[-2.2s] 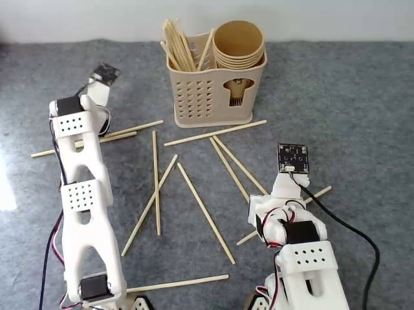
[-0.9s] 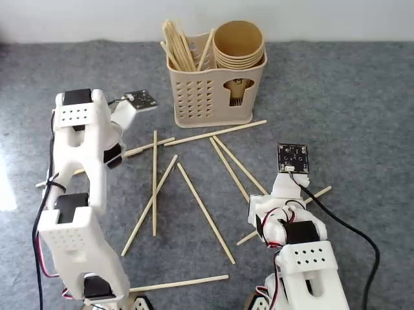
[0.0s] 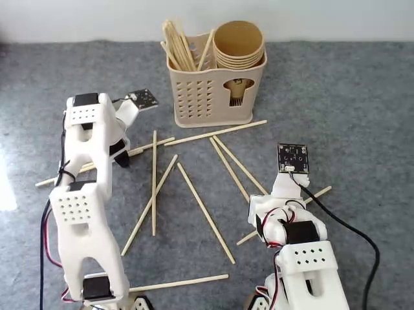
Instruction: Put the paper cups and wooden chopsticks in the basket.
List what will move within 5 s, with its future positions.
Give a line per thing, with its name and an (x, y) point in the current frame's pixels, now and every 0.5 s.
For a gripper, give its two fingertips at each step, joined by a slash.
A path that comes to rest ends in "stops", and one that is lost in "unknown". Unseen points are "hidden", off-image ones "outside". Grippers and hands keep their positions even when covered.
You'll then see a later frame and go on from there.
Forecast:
wooden chopstick: (122, 155) (110, 153) (97, 137) (91, 93) hidden hidden hidden hidden (184, 63) stops
wooden chopstick: (89, 168) (78, 171) (64, 159) hidden hidden hidden hidden hidden (187, 66) stops
left gripper: (116, 154)/(125, 166) (107, 150)/(111, 157) (89, 138)/(93, 143) (84, 99)/(89, 104) (127, 56)/(132, 59) (162, 26)/(168, 27) (179, 19)/(185, 20) (165, 16)/(176, 15) (139, 24)/(161, 21) (94, 86)/(119, 84) (83, 154)/(105, 154)

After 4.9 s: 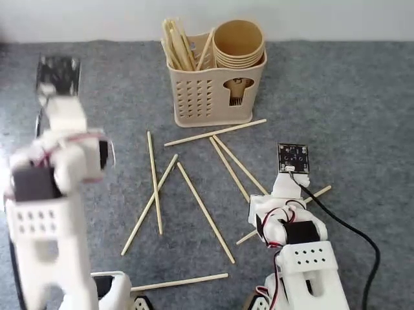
wooden chopstick: (284, 215) (284, 215) (284, 215) (284, 215) (284, 215) (284, 215) (283, 214) (269, 163) (252, 100) (223, 57) (199, 40)
left gripper: (78, 143)/(100, 143) (99, 182)/(118, 183) (110, 199)/(128, 201) stops
right gripper: (267, 210)/(273, 210) (278, 206)/(284, 208) (284, 202)/(291, 206) (294, 187)/(307, 196) (302, 190)/(316, 201) (306, 194)/(314, 203) (306, 190)/(311, 194) (287, 137)/(294, 139) (263, 73)/(272, 73) (226, 29)/(237, 27) (194, 11)/(203, 9)

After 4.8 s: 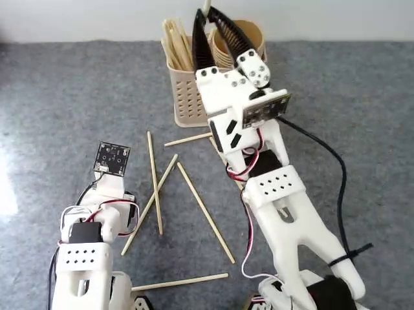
wooden chopstick: (201, 40) (202, 54) (208, 76) stops
wooden chopstick: (239, 183) (239, 183) (239, 183) (239, 183) (239, 183) (240, 183) (241, 183) (241, 183) (235, 181) (220, 148) (202, 72)
wooden chopstick: hidden hidden hidden (250, 176) (250, 176) (250, 176) (247, 177) (243, 180) (238, 179) (223, 146) (205, 70)
right gripper: (200, 10)/(210, 8) (193, 23)/(208, 17) (210, 67)/(235, 57) (233, 115)/(255, 108) (231, 136)/(252, 129) (230, 157)/(248, 150) (230, 168)/(243, 163) (231, 168)/(237, 164) (224, 166)/(231, 162) (207, 132)/(217, 128) (191, 58)/(203, 53)

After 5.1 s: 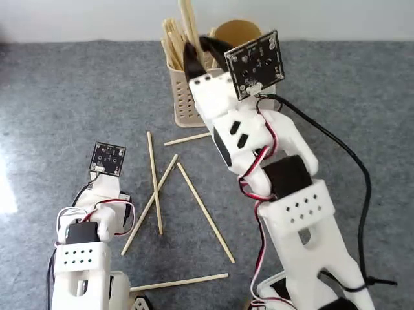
wooden chopstick: (198, 57) (193, 34) (194, 43) (192, 54) (188, 63) stops
wooden chopstick: (202, 55) (196, 33) (197, 42) (202, 54) (207, 65) stops
wooden chopstick: (206, 213) (206, 213) (206, 213) (206, 213) (206, 213) (206, 215) (207, 216) (205, 208) (197, 155) (192, 82) (191, 49)
left gripper: (108, 202)/(125, 204) (108, 202)/(125, 204) (108, 202)/(125, 204) (96, 204)/(113, 204) (80, 207)/(97, 204) stops
right gripper: (188, 43)/(201, 38) (182, 6)/(196, 5) (180, 8)/(197, 1) (188, 52)/(207, 45) (198, 105)/(219, 99) (194, 136)/(210, 131) (191, 167)/(201, 163) (185, 181)/(191, 178) (174, 121)/(181, 117) (178, 46)/(187, 43) (178, 8)/(187, 5)

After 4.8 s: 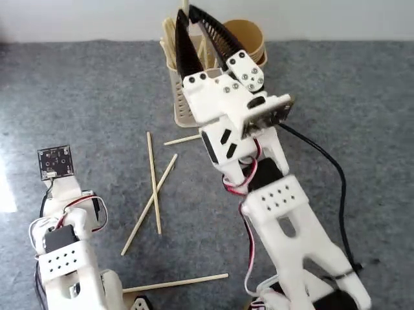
wooden chopstick: (191, 49) (190, 48) (190, 47) (188, 53) (187, 61) stops
wooden chopstick: (149, 205) (149, 205) (149, 205) (149, 205) (149, 205) (149, 205) (149, 205) (149, 205) (149, 205) (149, 204) (157, 208)
left gripper: (79, 206)/(96, 203) (79, 206)/(96, 203) (79, 206)/(96, 203) (79, 206)/(96, 203) (79, 206)/(96, 203) (76, 207)/(93, 203) (61, 212)/(76, 205) (56, 214)/(70, 206) stops
right gripper: (181, 10)/(190, 6) (174, 6)/(182, 2) (177, 6)/(184, 2) (174, 19)/(188, 12) (181, 45)/(200, 34) (192, 80)/(205, 75) (184, 138)/(197, 136) (167, 170)/(180, 169) (162, 174)/(176, 173) (166, 172)/(178, 172) (167, 172)/(175, 171)

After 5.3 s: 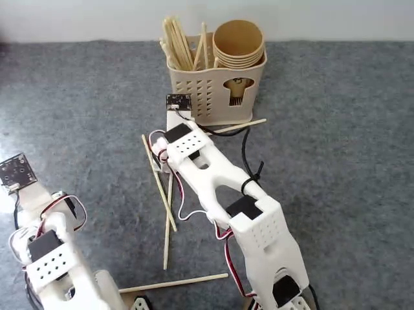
wooden chopstick: (169, 213) (189, 192) (210, 170) (195, 116) (203, 110) (198, 74) (194, 45) (192, 71) (192, 79) stops
right gripper: (168, 171)/(174, 171) (184, 145)/(190, 145) (199, 119)/(206, 119) (190, 61)/(198, 59) (203, 56)/(212, 56) (202, 29)/(211, 27) (197, 8)/(206, 6) (192, 34)/(206, 26) (194, 71)/(218, 65) (176, 146)/(196, 139) (161, 189)/(174, 183)

